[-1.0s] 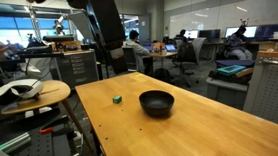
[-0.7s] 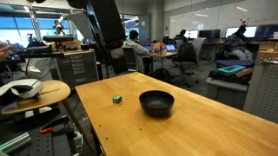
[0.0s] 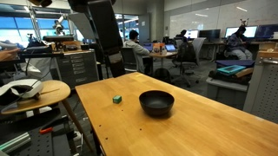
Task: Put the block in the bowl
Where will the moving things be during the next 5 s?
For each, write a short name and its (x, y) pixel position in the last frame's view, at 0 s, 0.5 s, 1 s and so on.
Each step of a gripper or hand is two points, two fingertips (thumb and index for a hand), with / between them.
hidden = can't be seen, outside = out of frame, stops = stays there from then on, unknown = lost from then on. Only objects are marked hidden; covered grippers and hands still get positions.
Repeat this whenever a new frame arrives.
green block: (117, 100) (117, 100) (117, 100) (117, 100) (117, 100) (117, 100) (117, 100) (118, 99) (120, 98) (125, 92) (134, 81)
human hand: (17, 49)/(20, 51) (19, 50)/(21, 53) (15, 51)/(18, 54) (12, 54)/(15, 56) (10, 58)/(12, 60) (9, 61)/(11, 63) (10, 63)/(12, 65) (12, 63)/(14, 65) (16, 56)/(19, 58) (20, 53)/(23, 55) (29, 54)/(32, 57)
gripper: (120, 75)/(112, 67) (115, 79)/(117, 67) (112, 81)/(119, 71) (110, 88)/(118, 79) (109, 94)/(115, 85) (110, 100)/(116, 92) (111, 100)/(117, 92) (116, 103)/(120, 98) (118, 101)/(121, 98) (123, 97)/(125, 93) (130, 84)/(133, 80)

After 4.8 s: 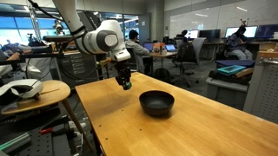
green block: (128, 85) (143, 75) (154, 76) (158, 84) (160, 92) (162, 98) (161, 103) stops
human hand: (23, 52)/(26, 54) (38, 58)/(40, 61) (41, 64)/(43, 67) (42, 69)/(43, 71) (41, 72)/(43, 74) (40, 74)/(42, 76) (39, 71)/(41, 73) (37, 65)/(39, 67) (33, 57)/(36, 58) (29, 47)/(33, 48) (21, 39)/(26, 39)
gripper: (126, 89)/(129, 85) (140, 78)/(143, 74) (153, 80)/(156, 75) (155, 89)/(158, 84) (158, 98)/(161, 93) (159, 104)/(162, 100) (159, 106)/(164, 100) (159, 102)/(165, 93) (157, 92)/(160, 83) (151, 84)/(149, 77) (145, 78)/(143, 72)

